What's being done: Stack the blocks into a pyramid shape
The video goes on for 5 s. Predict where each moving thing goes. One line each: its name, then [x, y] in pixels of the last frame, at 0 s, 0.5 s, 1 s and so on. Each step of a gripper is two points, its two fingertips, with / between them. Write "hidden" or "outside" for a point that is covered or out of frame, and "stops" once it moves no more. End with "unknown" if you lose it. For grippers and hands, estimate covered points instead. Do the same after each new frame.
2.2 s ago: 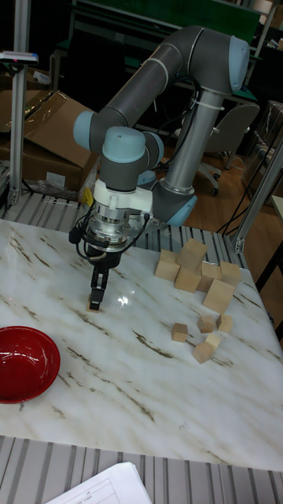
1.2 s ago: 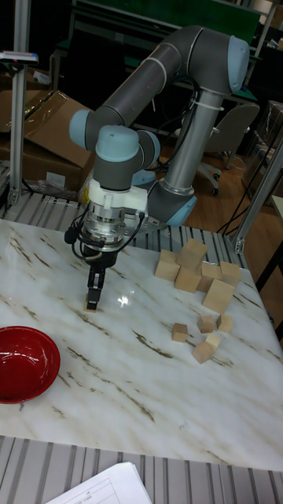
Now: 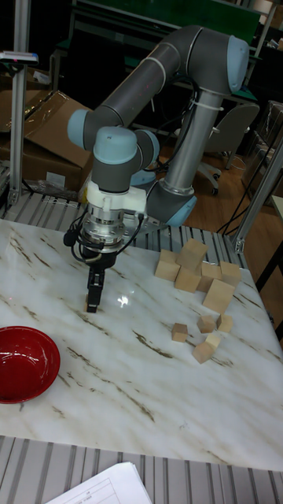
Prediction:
black two-finger gripper: [92, 311]/[94, 296] [95, 311]/[98, 296] [105, 314]/[108, 299] [123, 322]/[126, 307] [141, 331]/[143, 315] [152, 331]/[154, 315] [161, 329]/[162, 313] [161, 331]/[163, 315] [160, 333]/[161, 317] [160, 329]/[160, 313] [162, 327]/[162, 311]

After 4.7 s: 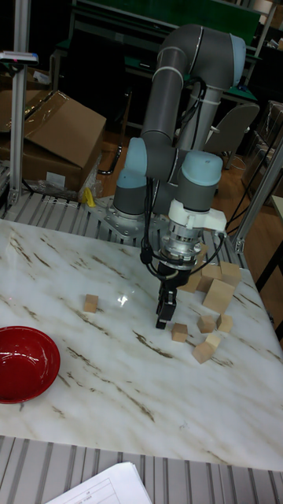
black two-finger gripper: [160, 327]/[160, 312] [164, 327]/[164, 311] [167, 326]/[167, 311] [170, 325]/[170, 310] [169, 323]/[169, 308] [167, 321]/[168, 306] [166, 319]/[166, 304] [163, 317]/[164, 302] stops

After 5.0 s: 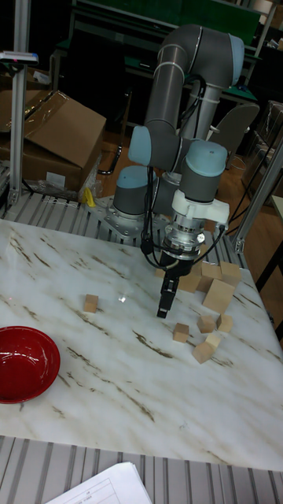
black two-finger gripper: [161, 316]/[163, 301] [163, 322]/[164, 307] [166, 328]/[168, 313] [170, 333]/[172, 317] [174, 336]/[175, 319] [180, 338]/[181, 322] [183, 341]/[184, 324] [183, 342]/[184, 325] [181, 342]/[182, 325] stops

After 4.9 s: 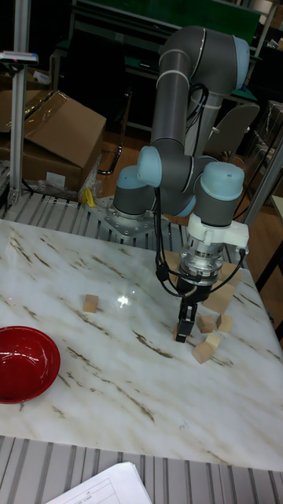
small wooden cube: [181, 333] [180, 333] [178, 333] [177, 333] [170, 330] [163, 328] [162, 330] [161, 331] [160, 333] [159, 334] [158, 335]
black two-finger gripper: [180, 341]/[182, 327] [179, 340]/[181, 328] [178, 340]/[179, 329] [177, 339]/[178, 330] [170, 337]/[171, 327] [163, 335]/[165, 325] [162, 336]/[163, 327] [160, 338]/[162, 328] [159, 339]/[162, 329] [158, 340]/[161, 330] [157, 341]/[160, 331]

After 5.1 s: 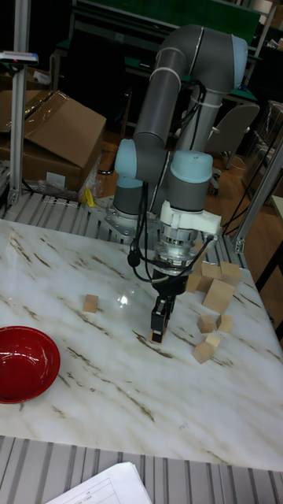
small wooden cube: [157, 335] [138, 323] [119, 311] [109, 304] [110, 300] [111, 299] [108, 301] [106, 303] [105, 303] [105, 304] [107, 305]
black two-finger gripper: [157, 341]/[160, 331] [138, 329]/[141, 320] [119, 317]/[122, 308] [108, 310]/[111, 301] [109, 306]/[112, 298] [111, 305]/[113, 297] [108, 307]/[110, 299] [105, 309]/[107, 300] [104, 309]/[107, 301] [104, 310]/[107, 301] [107, 311]/[110, 302]

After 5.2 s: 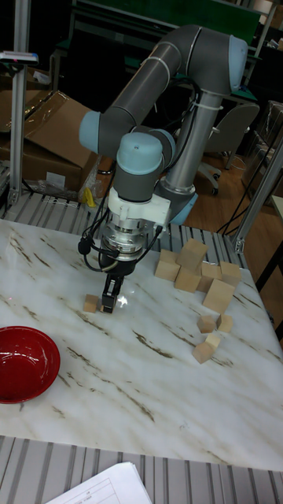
small wooden cube: [108, 305] [107, 305] [105, 305] [104, 305] [104, 305] stops
black two-finger gripper: [107, 311]/[111, 303] [106, 311]/[109, 302] [105, 311]/[107, 302] [104, 311]/[106, 302] [104, 312]/[106, 303] [103, 312]/[105, 304] [103, 313]/[105, 304] [103, 313]/[105, 304] [102, 313]/[104, 304] [101, 314]/[104, 303] [101, 316]/[105, 300]

